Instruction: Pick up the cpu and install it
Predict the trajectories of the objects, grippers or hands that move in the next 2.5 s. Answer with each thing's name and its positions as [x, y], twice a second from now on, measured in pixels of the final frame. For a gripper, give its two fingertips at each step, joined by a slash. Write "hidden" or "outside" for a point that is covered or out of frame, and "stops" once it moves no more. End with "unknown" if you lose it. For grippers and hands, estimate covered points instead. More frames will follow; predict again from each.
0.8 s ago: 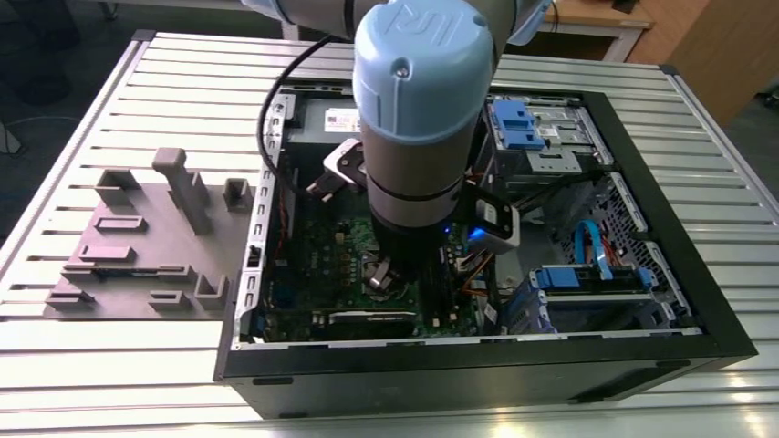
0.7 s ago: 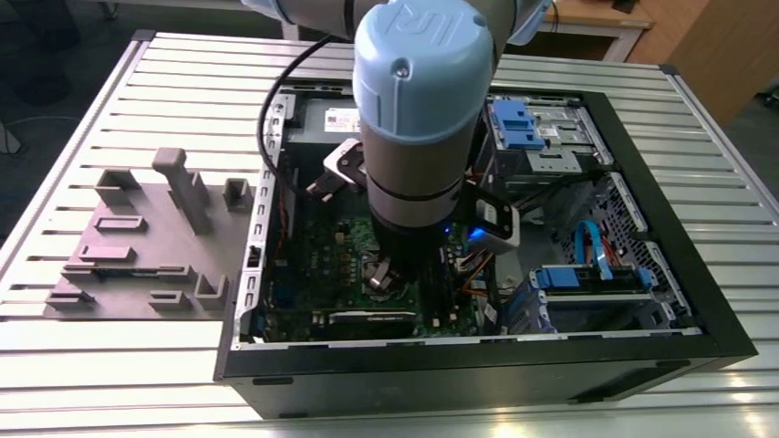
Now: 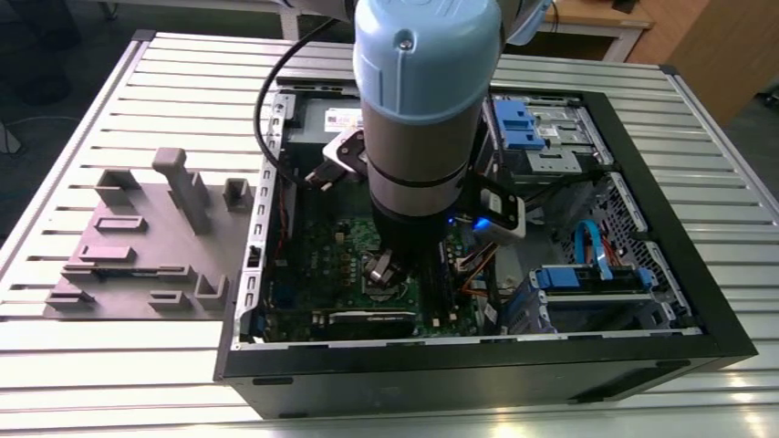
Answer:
gripper: [415, 273]/[415, 273] [411, 273]/[411, 273] [402, 271]/[402, 271] [401, 265]/[401, 265] [403, 256]/[403, 256] [403, 255]/[403, 255]

